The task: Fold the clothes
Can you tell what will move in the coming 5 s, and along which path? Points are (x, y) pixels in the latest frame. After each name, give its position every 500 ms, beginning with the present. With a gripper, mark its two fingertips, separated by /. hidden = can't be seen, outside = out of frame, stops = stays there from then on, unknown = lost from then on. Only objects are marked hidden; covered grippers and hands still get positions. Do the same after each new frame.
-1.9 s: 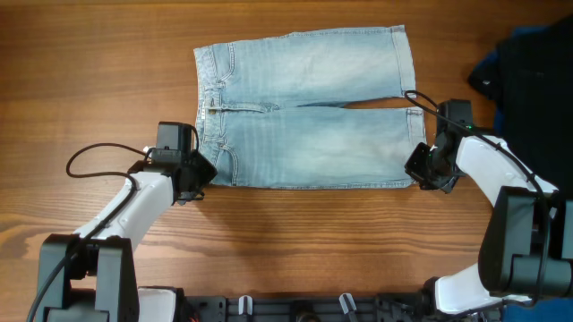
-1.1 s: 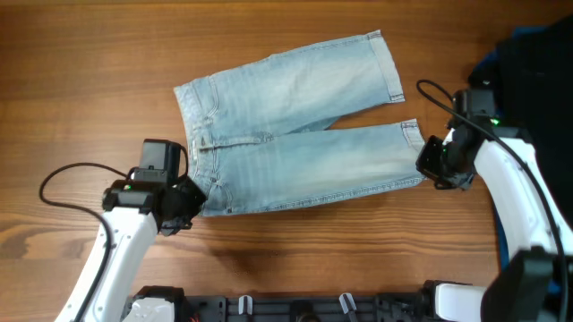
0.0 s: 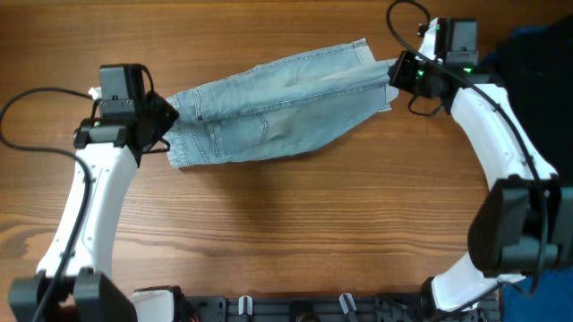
light blue denim shorts: (273, 109) (271, 108) (269, 107) (273, 113) (279, 122) stops
robot's left gripper: (160, 117)/(161, 116) (157, 105)/(157, 104) (149, 89)/(163, 78) (175, 114)/(176, 114) (186, 114)/(186, 114) (186, 114)/(187, 113) (186, 112)/(187, 112) (225, 96)/(225, 96) (259, 87)/(260, 87) (220, 70)/(220, 70) (195, 90)/(195, 90)
robot's right gripper: (391, 70)/(394, 71) (369, 66)/(371, 67) (348, 54)/(365, 56) (362, 100)/(362, 100) (379, 143)/(379, 143) (354, 104)/(355, 104) (349, 83)/(351, 83) (378, 96)/(379, 96) (377, 97)/(379, 97) (376, 82)/(376, 82) (312, 87)/(313, 87)

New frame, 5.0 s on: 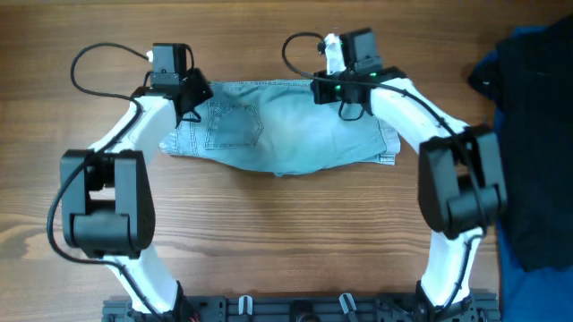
robot's left gripper: (197, 88)/(197, 88) (169, 73)/(170, 73) (147, 131)/(176, 112) (138, 142)/(175, 123) (131, 132)/(171, 113) (124, 117)/(161, 90) (125, 118)/(161, 91) (125, 118)/(162, 92) (126, 115)/(162, 89) (151, 111)/(189, 88) (151, 113)/(189, 91)
robot's right gripper: (313, 85)/(314, 85) (326, 61)/(330, 61) (357, 129)/(358, 129) (365, 149)/(365, 149) (346, 111)/(351, 111) (277, 150)/(281, 149) (289, 165)/(290, 165) (251, 62)/(252, 62) (269, 66)/(274, 66) (386, 122)/(405, 127) (372, 133)/(389, 138)

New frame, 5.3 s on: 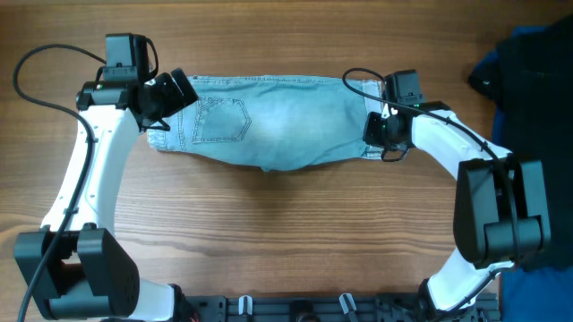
light blue denim shorts: (267, 119) (274, 117) (288, 118) (288, 118) (289, 119) (289, 119) (289, 119) (289, 119) (283, 117) (262, 114) (249, 113)
robot's left gripper: (151, 114)/(189, 92) (257, 115)/(259, 114) (301, 134)/(302, 134) (297, 154)/(297, 154) (301, 128)/(301, 128) (300, 127)/(300, 127) (299, 108)/(299, 108) (295, 80)/(295, 80) (292, 66)/(292, 66) (87, 66)/(87, 66) (103, 101)/(103, 100)
robot's right gripper: (372, 137)/(376, 138) (383, 116)/(384, 116) (398, 105)/(399, 105) (397, 105)/(399, 106) (397, 108)/(398, 108) (397, 107)/(398, 107) (397, 106)/(398, 106) (397, 106)/(398, 106) (395, 97)/(396, 97) (309, 86)/(310, 86) (230, 107)/(231, 107)

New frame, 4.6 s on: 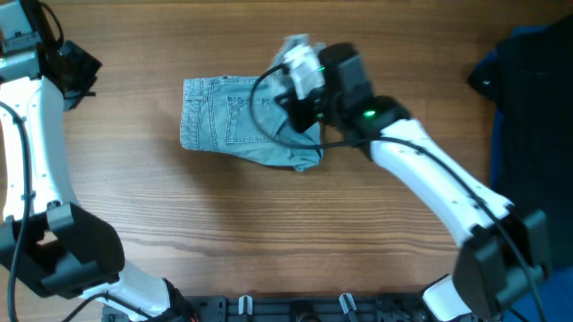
light blue denim shorts: (257, 115) (247, 113) (243, 111) (242, 116) (242, 117) stops
robot's left gripper: (86, 78)/(86, 78) (110, 108)/(110, 108) (114, 110)/(114, 110) (135, 88)/(135, 88) (234, 103)/(235, 103) (295, 141)/(295, 141) (291, 163)/(291, 163) (299, 162)/(300, 162) (265, 133)/(265, 133) (239, 148)/(239, 148) (202, 102)/(202, 102)
robot's right gripper: (278, 98)/(279, 98) (228, 107)/(229, 106) (215, 106)/(215, 106) (258, 86)/(286, 81) (351, 86)/(385, 100) stops

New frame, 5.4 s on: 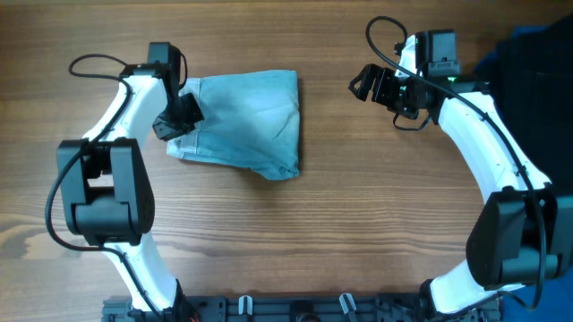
light blue denim shorts: (238, 121) (238, 121) (238, 121) (238, 121) (238, 121) (237, 122) (236, 123) (224, 117) (192, 103) (160, 88) (134, 70)
robot's left gripper: (188, 131)/(188, 131) (188, 91)/(194, 87) (218, 84)/(218, 84) (236, 167)/(236, 167) (238, 131)/(238, 131) (233, 147)/(233, 147) (152, 120)/(193, 114) (169, 121)/(207, 119) (195, 124)/(196, 124) (120, 122)/(120, 121) (109, 104)/(109, 103)

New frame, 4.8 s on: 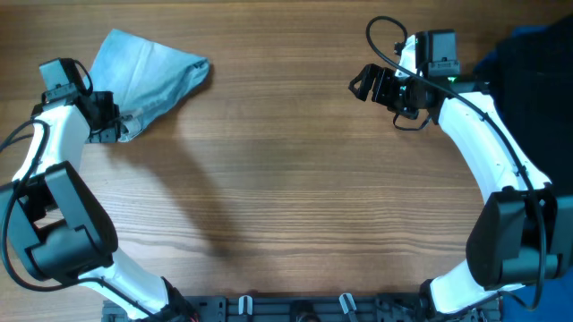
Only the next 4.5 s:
light blue denim shorts: (141, 80) (131, 67) stops
robot's left gripper: (116, 119)/(116, 118) (117, 98)/(116, 97) (104, 93)/(109, 65) (146, 105)/(146, 105) (86, 72)/(86, 71) (84, 108)/(84, 108) (140, 38)/(146, 33) (130, 52)/(163, 24) stops
robot's right gripper: (352, 86)/(386, 99) (352, 86)/(386, 99) (352, 86)/(386, 100) (352, 86)/(386, 100) (352, 86)/(386, 100) (352, 86)/(386, 100) (352, 86)/(386, 99) (352, 86)/(386, 99) (398, 63)/(442, 65) (412, 161)/(461, 149)

